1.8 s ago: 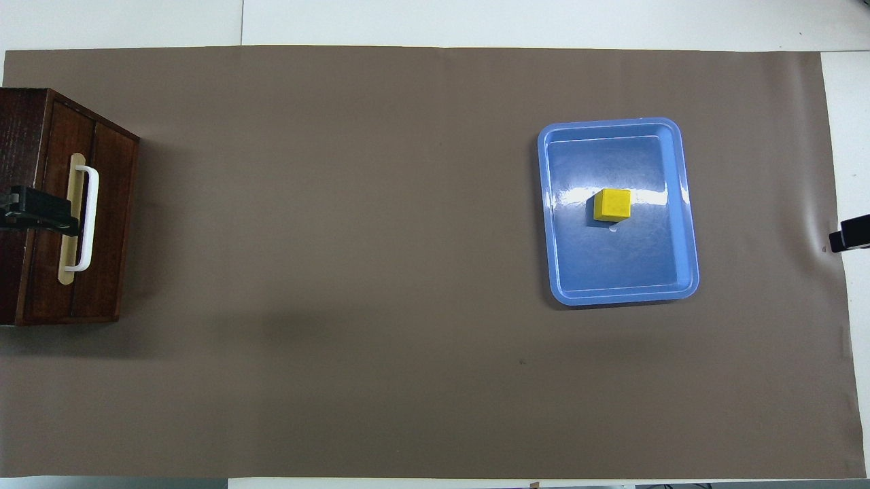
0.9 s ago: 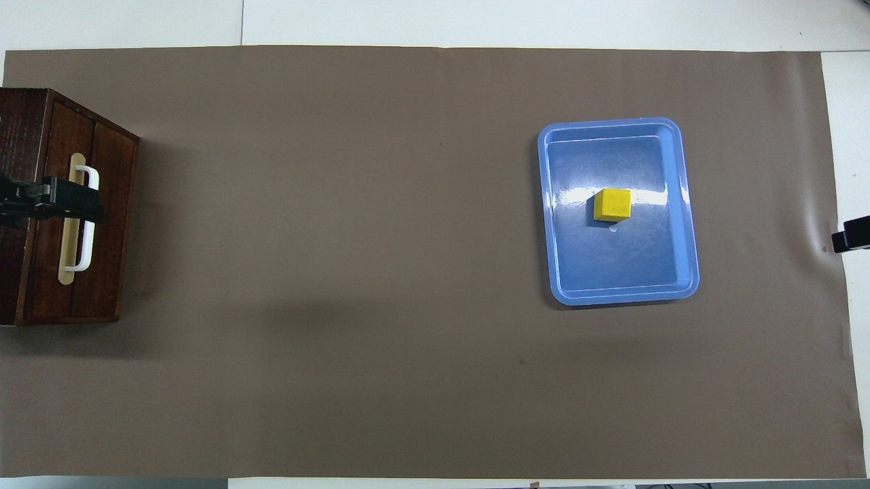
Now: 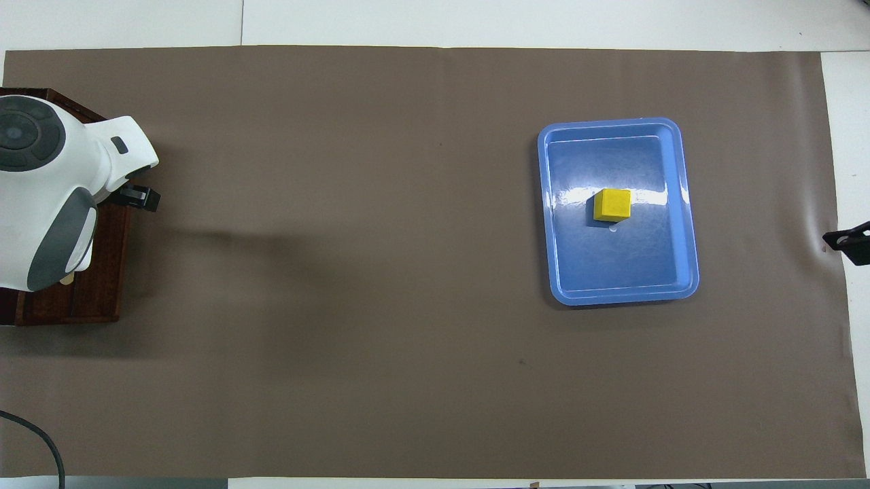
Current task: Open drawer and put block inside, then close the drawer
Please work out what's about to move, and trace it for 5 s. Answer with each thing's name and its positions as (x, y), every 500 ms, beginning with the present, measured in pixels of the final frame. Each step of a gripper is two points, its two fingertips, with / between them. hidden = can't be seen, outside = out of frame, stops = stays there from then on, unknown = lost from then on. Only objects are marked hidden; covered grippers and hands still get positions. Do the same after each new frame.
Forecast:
wooden drawer with white handle: (19, 213) (19, 213) (37, 213) (83, 212) (101, 212) stops
robot's left gripper: (137, 199)/(73, 182) (144, 203)/(83, 187) (171, 198)/(111, 187) (227, 195)/(168, 190) (239, 195)/(181, 191) (237, 185)/(177, 187) (247, 164)/(201, 203) (242, 148)/(235, 206) (268, 155)/(274, 213) (271, 158)/(281, 218) (293, 166)/(302, 227)
robot's right gripper: outside/(834, 239) (837, 187)/(807, 247) (752, 174)/(743, 232) (675, 163)/(668, 215) (646, 178)/(644, 226) (634, 178)/(635, 226) (632, 176)/(634, 225) (629, 177)/(631, 225) (627, 183)/(630, 230) stops

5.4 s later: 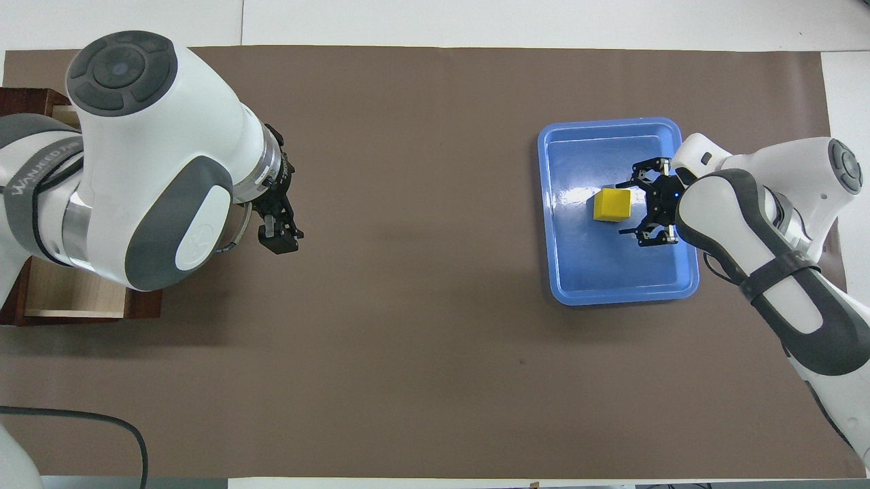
yellow block: (612, 205) (610, 208) (610, 206) (601, 193) (552, 193) (483, 207) (465, 215) (465, 215) hidden hidden hidden
robot's left gripper: (288, 171)/(297, 231) (293, 174)/(303, 234) (293, 175)/(306, 234) (296, 170)/(311, 229) (349, 181)/(360, 240) (396, 165)/(404, 222) (423, 165)/(429, 222) (436, 171)/(441, 228) (447, 179)/(450, 236) (455, 192)/(456, 238) (455, 195)/(454, 230)
robot's right gripper: (619, 186)/(623, 230) (617, 195)/(619, 222) (617, 191)/(620, 220) (612, 178)/(614, 210) (543, 182)/(542, 215) (497, 191)/(495, 225) (478, 199)/(476, 232) stops

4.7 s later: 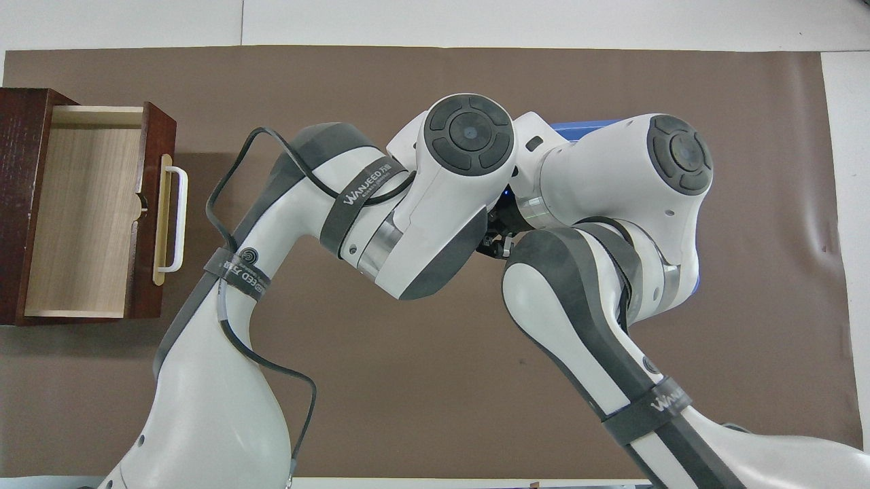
yellow block: hidden hidden (387, 187) (258, 160) (76, 178) (74, 200) (95, 222) (107, 227) (106, 227) (89, 226) (62, 226)
wooden drawer with white handle: (102, 212) (102, 212) (102, 212) (102, 212) (102, 212) (102, 212) (102, 212) (102, 212) (102, 212) (92, 212) (76, 212)
robot's left gripper: (455, 195)/(454, 230) (453, 198)/(453, 231) (399, 174)/(402, 209) (217, 144)/(220, 180) (57, 165)/(57, 202) (79, 200)/(80, 234) (108, 211)/(110, 242) (99, 190)/(101, 245) (174, 172)/(173, 232) (163, 185)/(163, 240) (133, 186)/(131, 242)
robot's right gripper: (473, 197)/(471, 231) (473, 193)/(470, 234) (467, 189)/(463, 246) (469, 188)/(464, 245) (518, 166)/(505, 221) (604, 147)/(585, 197) (679, 138)/(655, 187) (749, 156)/(709, 196) (785, 204)/(729, 212) outside/(799, 235) outside/(807, 243)

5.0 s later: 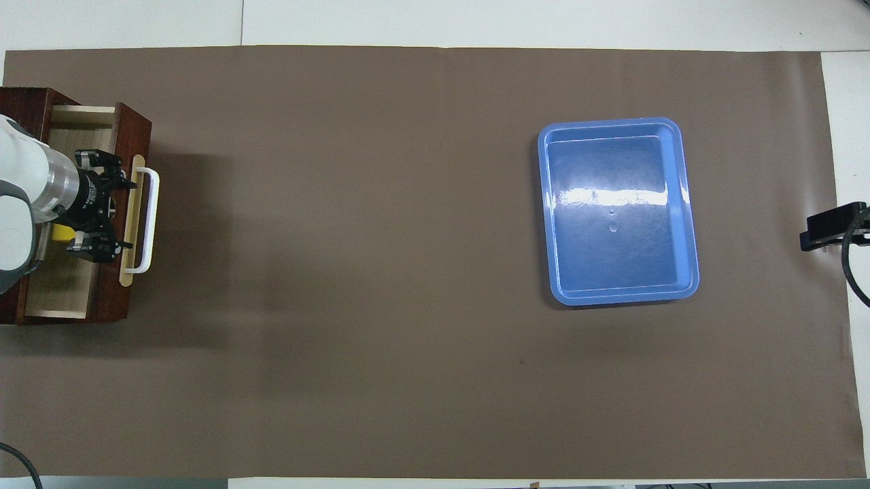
wooden drawer with white handle: (75, 212) (32, 213) (20, 213) stops
robot's left gripper: (128, 186)/(126, 242) (70, 189)/(66, 245) (62, 190)/(56, 246) (41, 186)/(11, 245) (109, 212)/(43, 245) (119, 222)/(48, 237) (129, 224)/(56, 231) (133, 228)/(59, 234) (124, 222)/(49, 226) (114, 209)/(42, 212) (115, 206)/(44, 208)

